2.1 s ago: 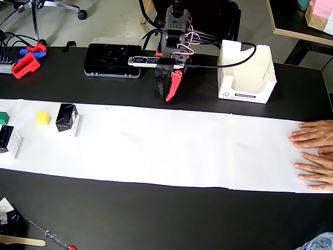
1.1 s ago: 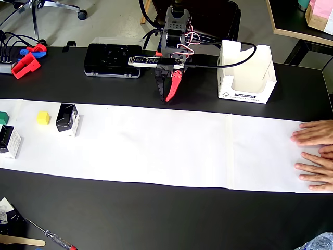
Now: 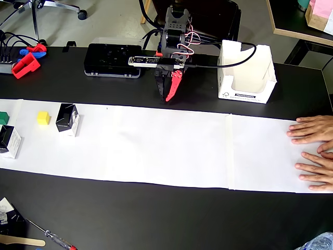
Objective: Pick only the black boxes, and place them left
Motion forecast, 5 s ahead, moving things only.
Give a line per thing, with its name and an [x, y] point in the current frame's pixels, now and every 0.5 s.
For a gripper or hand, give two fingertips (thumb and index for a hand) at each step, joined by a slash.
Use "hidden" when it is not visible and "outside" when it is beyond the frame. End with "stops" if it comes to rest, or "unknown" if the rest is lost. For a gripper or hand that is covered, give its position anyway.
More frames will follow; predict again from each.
black and white box: [68, 120] [68, 120] [68, 120] [69, 120] [75, 121] [91, 122] [107, 123] [119, 124] [132, 125] [143, 126] [155, 127]
black and white box: [9, 142] [9, 142] [9, 142] [10, 142] [15, 143] [29, 144] [44, 145] [56, 147] [67, 148] [79, 149] [90, 150]
black and white box: hidden hidden hidden hidden hidden hidden [3, 115] [8, 116] [13, 117] [22, 117] [32, 118]
yellow cube: [43, 118] [43, 118] [43, 118] [44, 118] [50, 119] [65, 120] [80, 121] [91, 122] [103, 123] [114, 124] [126, 124]
green cube: [3, 118] [3, 118] [3, 118] [3, 118] [9, 119] [22, 120] [35, 121] [46, 122] [56, 123] [67, 123] [77, 124]
hand on the right: [317, 152]/[291, 141] [317, 152]/[292, 141] [317, 151]/[292, 141] [319, 151]/[294, 141] [325, 152]/[300, 141] [332, 152]/[313, 142] [332, 150]/[319, 141] [332, 148]/[315, 140] [332, 146]/[311, 139] [331, 146]/[309, 136] [330, 145]/[306, 133]
hand on the left: [321, 154]/[301, 154] [321, 153]/[301, 154] [321, 153]/[301, 154] [322, 153]/[303, 154] [328, 153]/[309, 154] [332, 156]/[321, 158] [332, 157]/[328, 161] [332, 153]/[328, 157] [332, 149]/[329, 153] stops
gripper: [166, 102]/[166, 102] [166, 102]/[166, 102] [166, 102]/[166, 102] [166, 102]/[166, 102] [166, 100]/[175, 101] [164, 94]/[190, 98] [148, 83]/[185, 91] [128, 90]/[165, 98] [121, 99]/[158, 107] [128, 119]/[165, 126] [145, 127]/[181, 135]

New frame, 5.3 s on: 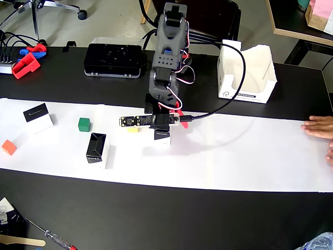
black and white box: [162, 128] [177, 128] [204, 109] [229, 77] [241, 56] [249, 52] [256, 59] [257, 66] stops
black and white box: [98, 151] [109, 152] [123, 152] [134, 153] [146, 154] [157, 155] [167, 155] [177, 156] [186, 156] [195, 156] [201, 156]
black and white box: [38, 118] [48, 119] [59, 119] [69, 120] [79, 121] [89, 122] [99, 122] [108, 122] [115, 123] [124, 123] [130, 123]
yellow cube: [133, 125] [144, 126] [157, 126] [168, 127] [178, 128] [188, 128] [198, 129] [207, 129] [214, 130] [222, 130] [228, 130]
green cube: [84, 124] [95, 125] [108, 126] [118, 127] [128, 128] [138, 128] [148, 129] [157, 129] [165, 130] [174, 130] [179, 130]
orange cube: [9, 147] [18, 148] [30, 149] [39, 150] [48, 151] [58, 152] [67, 153] [76, 154] [83, 154] [92, 155] [98, 155]
hand on the right: [329, 145]/[305, 131] [331, 147]/[312, 135] [332, 143]/[321, 135] [332, 142]/[317, 133] [332, 137]/[324, 128] [332, 136]/[322, 126] [330, 139]/[320, 127] [330, 136]/[321, 123] [332, 136]/[317, 122] [331, 139]/[321, 126] [330, 136]/[315, 117]
hand on the left: [332, 146]/[328, 152] [332, 148]/[325, 153] [332, 142]/[317, 146] outside [332, 135]/[324, 140] outside [332, 138]/[327, 141] outside outside [332, 143]/[319, 148] [332, 137]/[326, 141]
operator's hand: outside outside outside outside [0, 16]/[6, 17] [1, 18]/[15, 19] [2, 18]/[29, 21] [2, 15]/[29, 13] [0, 10]/[13, 7] outside outside
gripper: [158, 129]/[188, 133] [170, 141]/[181, 143] [202, 116]/[214, 116] [230, 83]/[241, 82] [240, 56]/[251, 54] [245, 56]/[255, 55] [251, 62]/[260, 61] [246, 59]/[270, 60] [250, 51]/[275, 45] [238, 72]/[268, 67] [216, 86]/[253, 85]

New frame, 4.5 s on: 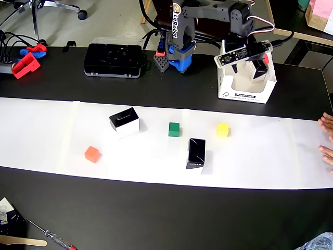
black and white box: [196, 156] [201, 156] [212, 156] [221, 156] [229, 157] [235, 157] [243, 147] [259, 115] [257, 81] [246, 64] [237, 62]
black and white box: [124, 123] [130, 123] [140, 123] [149, 124] [157, 125] [163, 125] [169, 125] [180, 126] [190, 126] [198, 127] [206, 128]
yellow cube: [223, 130] [228, 130] [237, 130] [245, 131] [253, 132] [257, 132] [262, 132] [272, 133] [280, 133] [287, 134] [293, 134]
green cube: [174, 130] [180, 130] [189, 130] [196, 130] hidden [210, 131] [216, 132] [227, 133] [236, 133] [244, 134] [251, 134]
orange cube: [93, 155] [98, 155] [108, 155] [117, 155] [125, 156] [130, 157] [136, 157] [148, 158] [158, 158] [167, 159] [175, 160]
hand on the right: [330, 139]/[321, 127] [330, 135]/[314, 117] [332, 136]/[319, 123] [332, 135]/[323, 123] [331, 134]/[315, 115] [331, 141]/[316, 120] [332, 143]/[322, 120] [332, 125]/[328, 115] outside outside outside
hand on the left: [332, 143]/[319, 148] [332, 137]/[326, 141] [332, 142]/[329, 147] [332, 135]/[326, 139] [331, 138]/[327, 143] [324, 151]/[313, 153] outside outside outside outside outside
gripper: [237, 74]/[268, 69] [215, 88]/[252, 87] [205, 110]/[244, 111] [200, 132]/[239, 134] [209, 147]/[247, 152] [220, 161]/[243, 164] [238, 155]/[249, 155] [254, 122]/[266, 121] [255, 83]/[266, 81] [243, 67]/[252, 64] [234, 66]/[251, 60]

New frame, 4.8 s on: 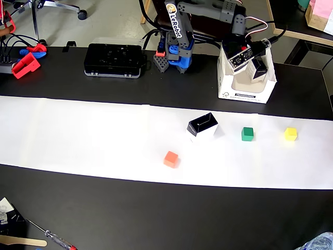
black and white box: [237, 61] [237, 63] [237, 66] [237, 67] [237, 67] [237, 67] [237, 67] [237, 67] [236, 69] [234, 73] [233, 75]
black and white box: [202, 128] [212, 128] [221, 129] [231, 130] [237, 130] [240, 125] [241, 100] [242, 74] [242, 60] [242, 64] [242, 66]
yellow cube: [290, 134] [298, 135] [306, 136] [313, 136] [306, 103] stops
green cube: [248, 134] [256, 135] [265, 135] [274, 136] [280, 137] [286, 136] [293, 137] [301, 138] [308, 138] [313, 139] [316, 140]
orange cube: [171, 159] [181, 160] [191, 161] [201, 161] [209, 162] [216, 161] [226, 162] [235, 163] [243, 164] [249, 165] [253, 165]
hand on the right: outside outside outside [317, 141]/[307, 132] [328, 114]/[322, 106] [331, 123]/[322, 114] outside outside outside outside outside
gripper: [234, 66]/[242, 63] [246, 64]/[272, 53] [253, 79]/[288, 75] [235, 102]/[265, 117] [229, 117]/[255, 136] [227, 126]/[237, 134] [238, 115]/[249, 118] [249, 76]/[259, 75] [233, 66]/[243, 65] [230, 63]/[250, 61] [225, 71]/[254, 57]

